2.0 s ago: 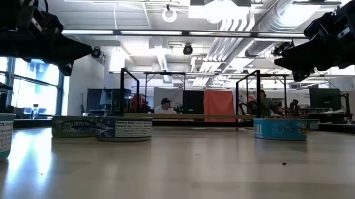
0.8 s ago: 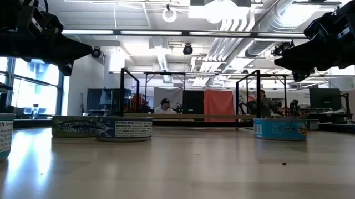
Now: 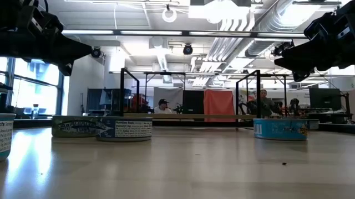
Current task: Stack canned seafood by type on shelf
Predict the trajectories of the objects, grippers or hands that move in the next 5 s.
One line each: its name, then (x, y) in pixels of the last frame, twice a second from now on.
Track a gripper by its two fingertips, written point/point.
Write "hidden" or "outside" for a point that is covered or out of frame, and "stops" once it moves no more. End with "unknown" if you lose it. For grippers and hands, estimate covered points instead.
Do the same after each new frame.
green albacore tuna can: (77, 127) (77, 127) (77, 127) (77, 127) (77, 127) (77, 127) (77, 127) (77, 127) (81, 126) (83, 126) (91, 126)
robot's left gripper: (92, 51)/(91, 51) (92, 44)/(92, 44) (79, 15)/(78, 14) (88, 14)/(87, 13) (114, 53)/(114, 53) (91, 73)/(76, 73) (86, 97)/(70, 103) (85, 123)/(78, 131) (83, 120)/(83, 120) (81, 105)/(73, 109) (81, 126)/(79, 128)

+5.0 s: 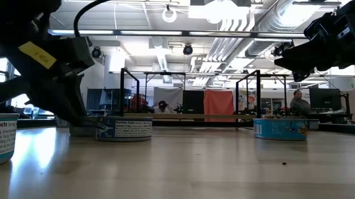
green albacore tuna can: (90, 126) (108, 117) (138, 91) (167, 77) (155, 101) (150, 106) (149, 109) stops
robot's left gripper: (81, 126)/(77, 129) (97, 113)/(97, 113) (141, 79)/(141, 79) (169, 73)/(169, 73) (155, 96)/(155, 96) (151, 99)/(152, 99) (150, 98)/(151, 101) (170, 65)/(172, 64) (185, 17)/(184, 14) (154, 37)/(154, 36) (143, 55)/(143, 54)
robot's right gripper: (281, 56)/(275, 63) (281, 56)/(275, 63) (281, 56)/(275, 63) (281, 56)/(275, 63) (281, 56)/(275, 63) (281, 56)/(275, 63) (281, 56)/(275, 63) (281, 56)/(275, 63) (281, 56)/(275, 63) (281, 56)/(275, 63) outside/(280, 9)

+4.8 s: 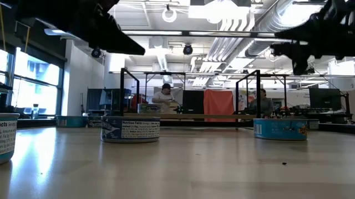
light blue yellowfin tuna can: (280, 129) (280, 129) (280, 129) (265, 129) (233, 123) (216, 120) (215, 128) (215, 128) (215, 128) (214, 128) (216, 123)
robot's left gripper: (145, 53)/(145, 52) (142, 52)/(142, 51) (145, 49)/(145, 48) (146, 49)/(146, 47) (146, 48)/(146, 47) (146, 48)/(146, 46) (145, 48)/(145, 47) (190, 75)/(186, 76) (205, 117)/(200, 122) (204, 125)/(203, 125) (214, 109)/(214, 109)
robot's right gripper: (274, 33)/(270, 43) outside/(285, 1) (312, 92)/(295, 92) (285, 131)/(278, 127) (241, 119)/(241, 119) (209, 87)/(209, 87) (217, 94)/(216, 94) (245, 114)/(243, 113) (249, 96)/(248, 97) (241, 88)/(240, 88) (240, 103)/(230, 90)

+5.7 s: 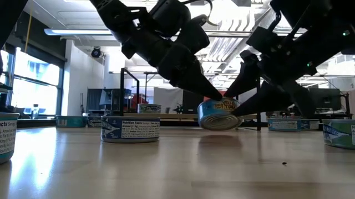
light blue yellowfin tuna can: (220, 114) (223, 112) (215, 93) (198, 73) (191, 88) (184, 103) (183, 109) (188, 109) stops
robot's left gripper: (220, 98)/(220, 98) (224, 93)/(224, 93) (193, 73)/(193, 73) (148, 30)/(148, 30) (134, 33)/(134, 33) (133, 35)/(133, 35) (133, 36)/(133, 36) (133, 37)/(133, 37) (132, 38)/(132, 38) (123, 50)/(123, 50) (131, 115)/(131, 115)
robot's right gripper: (233, 114)/(224, 99) (226, 123)/(219, 109) (223, 92)/(221, 87) (187, 84)/(188, 80) (177, 108)/(177, 100) (178, 99)/(180, 95) (180, 108)/(182, 108) (187, 105)/(188, 105) (173, 72)/(174, 72) (173, 75)/(173, 75) (193, 71)/(192, 72)

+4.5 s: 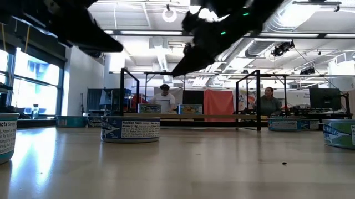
dark blue tuna can: (130, 129) (130, 129) (130, 129) (159, 129) (190, 128) (190, 128) (188, 125) (194, 114) (201, 100) (209, 87) (218, 102)
robot's left gripper: (123, 50)/(123, 50) (131, 115)/(131, 115) (154, 101)/(154, 101) (170, 118)/(170, 118) (175, 100)/(174, 101) (176, 121)/(168, 128) (181, 118)/(181, 119) (195, 96)/(195, 96) (194, 86)/(194, 86) (133, 79)/(133, 79) (126, 74)/(126, 74)
robot's right gripper: (173, 75)/(173, 75) (193, 71)/(192, 72) (190, 96)/(190, 97) (191, 95)/(191, 96) (210, 103)/(210, 103) (221, 107)/(221, 107) (215, 94)/(211, 92) (211, 116)/(202, 98) (195, 109)/(194, 101) (205, 88)/(206, 83) (215, 104)/(215, 95)

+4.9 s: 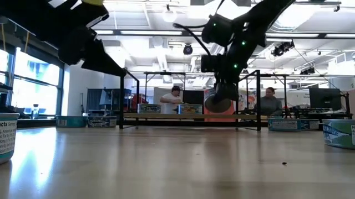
dark blue tuna can: (218, 101) (220, 108) (223, 109) stops
green albacore tuna can: hidden hidden hidden hidden hidden hidden hidden (58, 129) (63, 128) stops
robot's left gripper: (126, 74)/(126, 74) (126, 73)/(126, 73) (127, 73)/(127, 73) (121, 67)/(121, 67) (88, 8)/(88, 8) outside outside (71, 115)/(71, 115) (73, 94)/(72, 94) (44, 90)/(38, 90) (56, 111)/(33, 119)
robot's right gripper: (214, 103)/(214, 96) (212, 104)/(215, 98) (221, 105)/(222, 105) (195, 91)/(196, 91) (181, 51)/(180, 53) outside (202, 50)/(201, 51) (192, 61)/(192, 62) (185, 72)/(185, 73) (197, 73)/(197, 74) (224, 48)/(224, 49)

